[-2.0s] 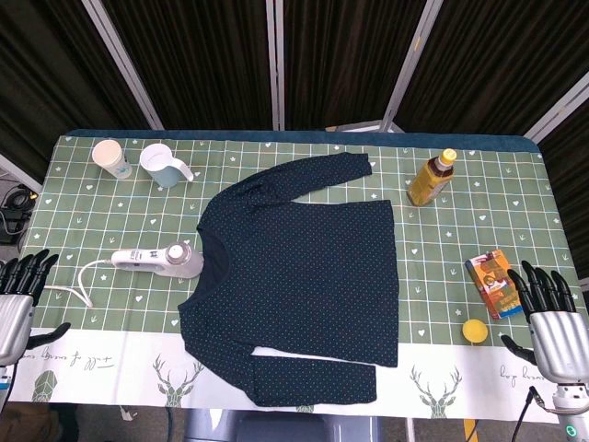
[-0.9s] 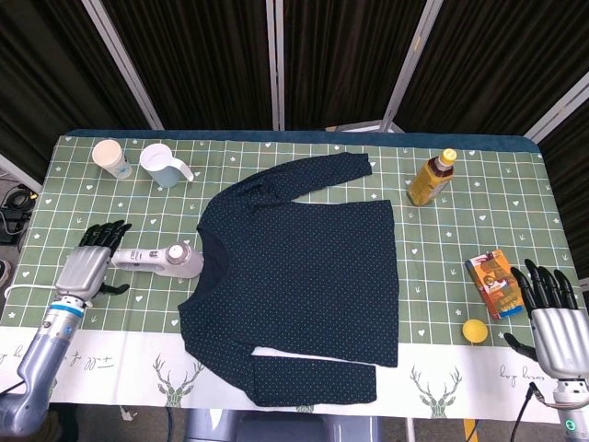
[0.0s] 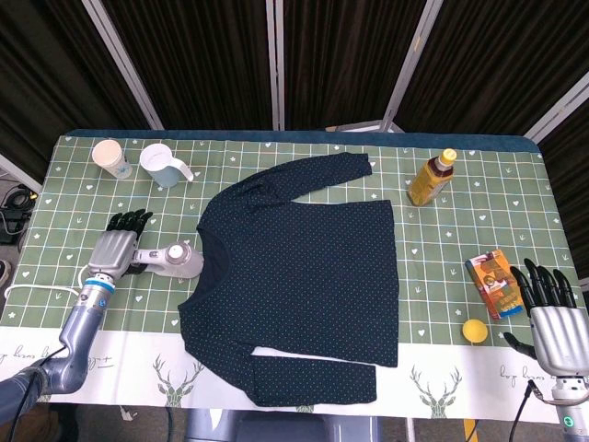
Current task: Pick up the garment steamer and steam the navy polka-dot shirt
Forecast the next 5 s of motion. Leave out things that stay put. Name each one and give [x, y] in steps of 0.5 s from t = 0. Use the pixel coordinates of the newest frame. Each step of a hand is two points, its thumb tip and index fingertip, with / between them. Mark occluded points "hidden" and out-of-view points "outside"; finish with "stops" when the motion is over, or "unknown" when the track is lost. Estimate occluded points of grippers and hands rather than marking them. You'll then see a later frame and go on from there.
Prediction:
white handheld garment steamer: [161, 261] [161, 261] [160, 260] [163, 261] [200, 272] [229, 291] [247, 305] [248, 308] [240, 305] [232, 303] [254, 315]
left robot hand: [145, 265]/[152, 214] [146, 263]/[156, 231] [147, 263]/[151, 247] [151, 266]/[156, 249] [180, 277]/[188, 258] [212, 293]/[222, 274] [234, 306]/[244, 289] [234, 309]/[244, 293] [226, 307]/[235, 291] [218, 305]/[228, 289] [239, 316]/[251, 300]

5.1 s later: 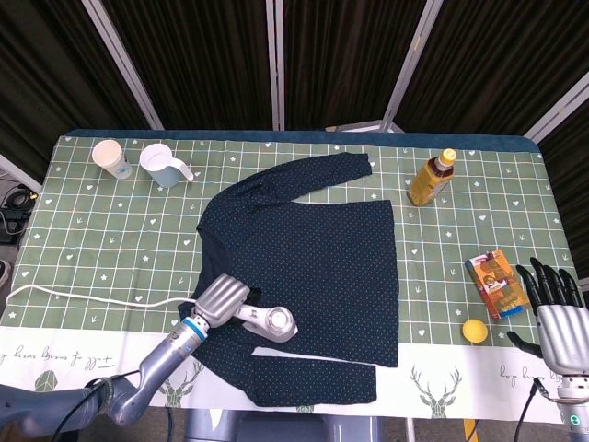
white handheld garment steamer: [260, 319] [262, 321] [246, 314] [228, 309] [241, 315] [259, 324] [242, 316] [225, 306] [233, 309] [249, 317] [242, 313]
left robot hand: [245, 319]/[257, 303] [248, 320]/[259, 305] [231, 315]/[242, 299] [214, 310]/[224, 294] [226, 316]/[237, 300] [243, 323]/[255, 308] [227, 317]/[238, 301] [210, 308]/[220, 291] [219, 311]/[229, 294] [234, 317]/[246, 302] [227, 313]/[237, 297]

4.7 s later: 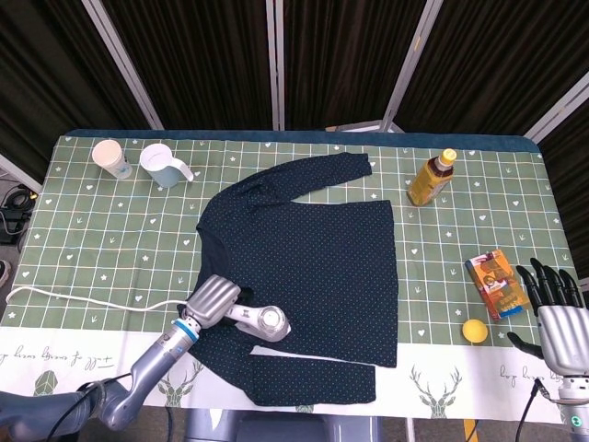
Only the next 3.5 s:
white handheld garment steamer: [252, 319] [235, 309] [215, 298] [199, 279] [174, 265] [159, 264] stops
left robot hand: [237, 318]/[249, 303] [220, 310]/[229, 294] [200, 302]/[209, 284] [183, 286]/[191, 267] [159, 272]/[164, 253] [149, 276]/[153, 233] [136, 281]/[133, 219] [121, 281]/[113, 216]

